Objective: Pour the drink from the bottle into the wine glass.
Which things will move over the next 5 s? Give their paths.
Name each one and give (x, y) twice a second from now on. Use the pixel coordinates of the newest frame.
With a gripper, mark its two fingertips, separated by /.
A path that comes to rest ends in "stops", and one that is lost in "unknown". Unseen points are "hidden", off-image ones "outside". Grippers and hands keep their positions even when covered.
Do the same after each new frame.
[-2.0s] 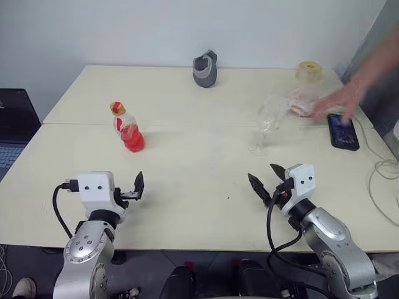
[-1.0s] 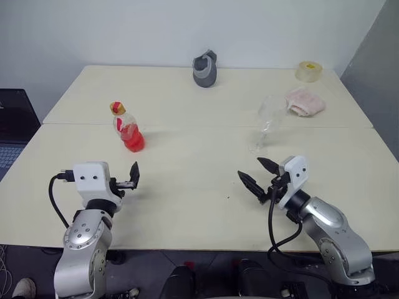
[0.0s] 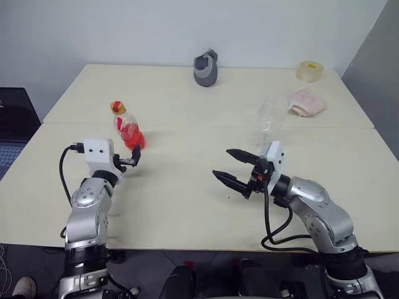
plastic bottle of red drink: (128, 129) (128, 129) (129, 129) (130, 128) (158, 131) (197, 143) (205, 140) (201, 142) (196, 143) (197, 146) (197, 150)
yellow and red bottle cap: (118, 108) (118, 108) (119, 108) (120, 108) (153, 109) (198, 120) (208, 118) (202, 116) (196, 114) (195, 117) (196, 121)
left gripper: (106, 144)/(138, 144) (108, 134)/(140, 134) (114, 126)/(141, 127) (119, 122)/(139, 123) (151, 123)/(168, 126) (196, 134)/(210, 142) (205, 132)/(218, 142) (204, 132)/(215, 142) (202, 133)/(211, 143) (204, 136)/(212, 145) (204, 141)/(212, 150)
right gripper: (212, 171)/(226, 150) (214, 170)/(229, 151) (215, 170)/(230, 151) (215, 170)/(231, 151) (212, 148)/(230, 131) (191, 122)/(210, 109) (190, 116)/(201, 109) (183, 116)/(191, 108) (176, 116)/(181, 107) (177, 121)/(181, 107) (178, 128)/(183, 109)

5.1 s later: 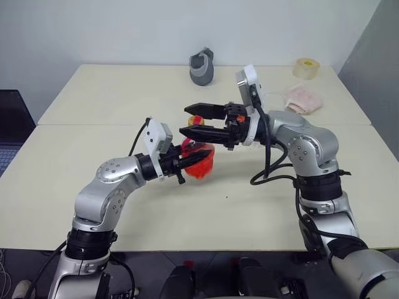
plastic bottle of red drink: (198, 151) (191, 135) (190, 133) (189, 141) (184, 160) (183, 151) (185, 136) (186, 135) (187, 137) (187, 137) (187, 132)
yellow and red bottle cap: (196, 122) (191, 108) (190, 107) (188, 114) (180, 133) (180, 125) (182, 110) (183, 109) (185, 113) (185, 112) (185, 106)
left gripper: (204, 142)/(212, 151) (196, 126)/(205, 133) (194, 125)/(204, 132) (194, 132)/(204, 140) (193, 151)/(200, 159) (189, 142)/(197, 149) (188, 127)/(199, 134) (189, 127)/(200, 133) (190, 130)/(201, 136) (190, 128)/(201, 135) (190, 124)/(201, 131)
right gripper: (179, 130)/(184, 110) (175, 103)/(193, 89) (175, 107)/(189, 95) (174, 114)/(181, 105) (179, 137)/(179, 119) (191, 127)/(198, 105) (181, 111)/(198, 93) (169, 107)/(189, 87) (173, 100)/(193, 80) (182, 105)/(202, 85) (170, 110)/(189, 89)

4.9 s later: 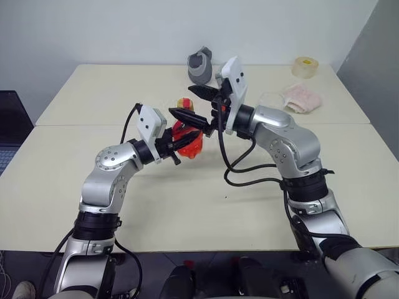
right gripper: (168, 109)/(188, 88) (176, 114)/(194, 92) (183, 118)/(200, 96) (179, 118)/(197, 95) (194, 115)/(212, 93) (209, 111)/(228, 91) (178, 116)/(196, 94) (173, 111)/(192, 89) (182, 116)/(199, 94) (184, 121)/(200, 99) (171, 113)/(187, 96)

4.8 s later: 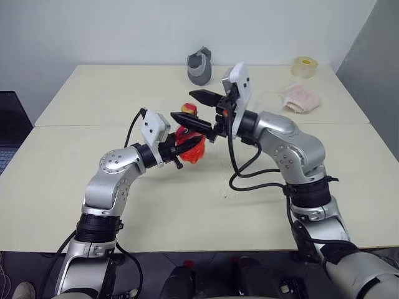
plastic bottle of red drink: (190, 137) (190, 137) (191, 136) (192, 138) (193, 140) (194, 142) (192, 149) (196, 151) (177, 144) (140, 133) (126, 131)
yellow and red bottle cap: (189, 111) (190, 110) (190, 109) (191, 102) (193, 95) (197, 93) (232, 132) (263, 166) (269, 172) (269, 172) hidden
left gripper: (192, 130)/(203, 136) (193, 129)/(204, 136) (194, 128)/(204, 135) (195, 130)/(205, 137) (197, 132)/(206, 139) (198, 134)/(207, 142) (197, 141)/(206, 149) (201, 144)/(209, 152) (178, 136)/(190, 143) (134, 124)/(151, 128) (118, 121)/(137, 123)
right gripper: (170, 113)/(189, 93) (172, 113)/(183, 100) (175, 109)/(182, 100) (175, 103)/(183, 93) (176, 97)/(183, 87) (180, 93)/(188, 85) (218, 132)/(226, 125) (252, 163)/(263, 159) (248, 165)/(262, 157) (223, 161)/(240, 142) (208, 155)/(224, 135)

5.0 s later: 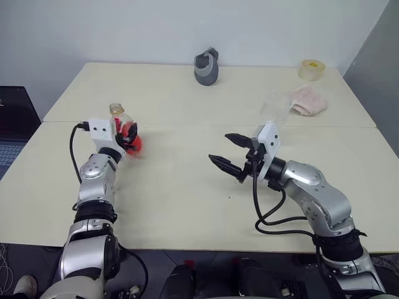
plastic bottle of red drink: (126, 131) (122, 133) (125, 132) (122, 133) (122, 133) (118, 134) (120, 134) (117, 135) (120, 134) stops
clear wine glass: (271, 122) (269, 122) (271, 122) (268, 122) (267, 121) (252, 112) (210, 114) (205, 122) (210, 124) stops
left gripper: (118, 121)/(137, 123) (106, 129)/(137, 130) (111, 159)/(140, 160) (156, 171)/(178, 185) (174, 173)/(193, 193) (170, 175)/(190, 193) (136, 195)/(161, 205) (124, 187)/(154, 194) (113, 185)/(143, 187) (107, 170)/(135, 172) (102, 151)/(129, 155)
right gripper: (208, 155)/(224, 135) (211, 159)/(228, 140) (224, 161)/(243, 146) (244, 145)/(265, 137) (252, 138)/(266, 135) (239, 130)/(247, 128) (202, 132)/(209, 130) (196, 139)/(206, 135) (207, 155)/(220, 144) (207, 164)/(219, 149) (203, 172)/(214, 152)

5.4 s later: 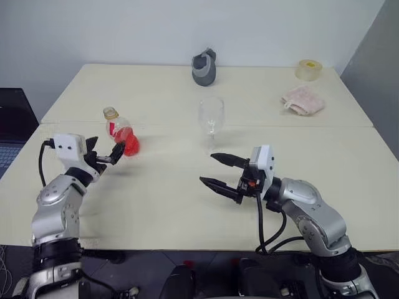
plastic bottle of red drink: (122, 132) (121, 132) (120, 131) (141, 97) (160, 84) (167, 77) (170, 77) (174, 78) (176, 76) (175, 73) (174, 71)
left gripper: (98, 136)/(125, 141) (105, 128)/(128, 132) (113, 123)/(130, 126) (138, 90)/(154, 95) (162, 74)/(173, 89) (172, 67)/(175, 85) (175, 67)/(175, 85) (179, 67)/(176, 85) (180, 65)/(175, 83) (179, 62)/(173, 80) (178, 60)/(171, 78)
right gripper: (199, 178)/(210, 155) (200, 173)/(211, 151) (201, 169)/(213, 148) (207, 146)/(221, 130) (209, 130)/(225, 117) (208, 126)/(225, 114) stops

